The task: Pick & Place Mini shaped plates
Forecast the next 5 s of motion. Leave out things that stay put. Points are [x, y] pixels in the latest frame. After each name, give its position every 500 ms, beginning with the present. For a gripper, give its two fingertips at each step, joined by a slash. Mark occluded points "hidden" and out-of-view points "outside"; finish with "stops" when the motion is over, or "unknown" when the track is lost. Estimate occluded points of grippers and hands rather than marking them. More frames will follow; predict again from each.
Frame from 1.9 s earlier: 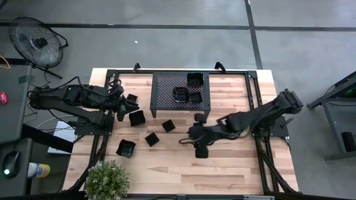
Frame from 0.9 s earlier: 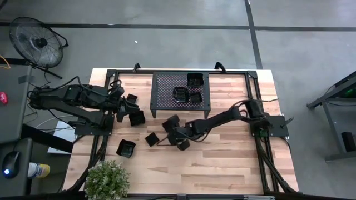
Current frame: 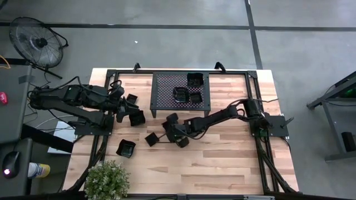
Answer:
small black square plate: [169, 126] [169, 126] [170, 126] [167, 130] [176, 123] [187, 112] [199, 102] [198, 100] [197, 99] stops
robot's right gripper: [170, 132]/[169, 129] [170, 131]/[170, 130] [171, 131]/[171, 131] [170, 135]/[170, 135] [165, 136]/[165, 136] [183, 122]/[183, 122] [202, 108]/[202, 108] [200, 101]/[200, 101] [198, 101]/[198, 101] stops

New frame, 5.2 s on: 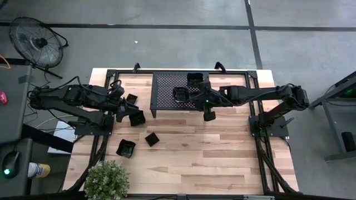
robot's left gripper: [138, 108]/[139, 110] [138, 109]/[139, 111] [142, 112]/[143, 114] [146, 124]/[148, 126] [150, 128]/[152, 130] [150, 131]/[154, 134] [146, 132]/[152, 135] [144, 134]/[150, 139] [146, 132]/[152, 137] [146, 136]/[150, 139] [148, 137]/[151, 139]
robot's right gripper: [197, 102]/[197, 100] [195, 102]/[195, 97] [204, 105]/[205, 99] [216, 113]/[218, 107] [226, 116]/[227, 110] [232, 119]/[232, 113] [233, 121]/[233, 115] stops

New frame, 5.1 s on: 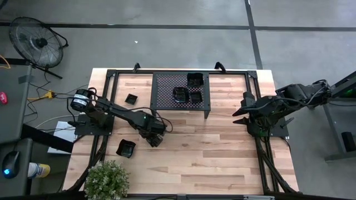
small black square plate: [154, 140] [156, 141] [156, 140] [160, 139] [167, 133] [173, 120] [180, 106] [184, 98] stops
robot's left gripper: [149, 137]/[151, 139] [149, 139]/[150, 139] [150, 140]/[150, 140] [156, 137]/[156, 137] [162, 133]/[162, 133] [172, 122]/[172, 122] [176, 100]/[176, 100] stops
robot's right gripper: [233, 123]/[233, 117] [233, 123]/[233, 117] [233, 123]/[233, 117] [234, 123]/[233, 117] [233, 121]/[233, 115] [225, 118]/[226, 112] [207, 112]/[209, 106] [193, 102]/[196, 96] [190, 99]/[193, 94] [190, 98]/[192, 95] [190, 98]/[191, 97]

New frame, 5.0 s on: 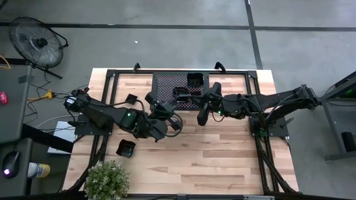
small black square plate: [184, 98] [184, 98] [184, 98] [184, 98] [185, 98] [188, 96] [199, 91] [201, 90] [197, 92] stops
robot's left gripper: [177, 98]/[177, 98] [177, 98]/[177, 98] [177, 98]/[177, 98] [178, 100]/[178, 100] [179, 101]/[180, 103] [174, 94]/[178, 100] [158, 90]/[163, 95] [147, 91]/[151, 96] [138, 91]/[142, 96] [137, 100]/[139, 106] [133, 101]/[134, 107]
robot's right gripper: [190, 98]/[191, 97] [189, 99]/[190, 98] [190, 98]/[190, 97] [190, 97]/[190, 97] [190, 97]/[190, 97] [194, 94]/[194, 94] [206, 88]/[206, 88] [208, 89]/[208, 89] [206, 90]/[206, 90] [202, 92]/[202, 92] [202, 92]/[202, 92]

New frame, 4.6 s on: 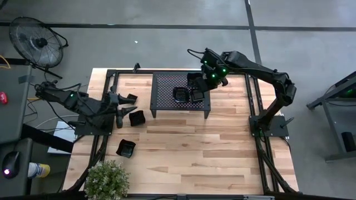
robot's left gripper: [136, 101]/[137, 106] [134, 102]/[134, 108] [134, 104]/[134, 110] [134, 104]/[134, 109] [134, 103]/[134, 109] [134, 104]/[134, 109] [136, 102]/[138, 106] [137, 89]/[140, 91] [136, 92]/[140, 91] [128, 88]/[133, 88] [128, 89]/[133, 90]
robot's right gripper: [202, 92]/[202, 92] [201, 93]/[201, 93] [200, 95]/[200, 95] [201, 93]/[202, 93] [200, 93]/[203, 92] [201, 90]/[205, 90] [213, 82]/[217, 80] [225, 76]/[228, 73] [224, 80]/[226, 76] [224, 80]/[226, 75] [225, 77]/[228, 73]

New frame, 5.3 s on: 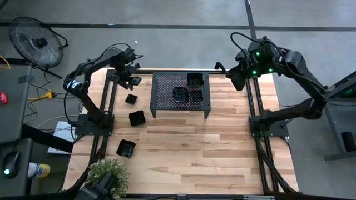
small black square plate: [131, 99] [131, 99] [131, 99] [131, 99] [131, 99] [131, 99] [131, 99] [131, 99] [132, 98] [132, 97] [146, 87]
robot's left gripper: [128, 89]/[132, 90] [127, 90]/[131, 91] [128, 91]/[133, 91] [135, 92]/[140, 93] [131, 97]/[136, 99] [131, 100]/[136, 102] [132, 100]/[136, 102] [134, 102]/[134, 102] [133, 102]/[134, 103] [134, 100]/[134, 100] [138, 88]/[138, 88]

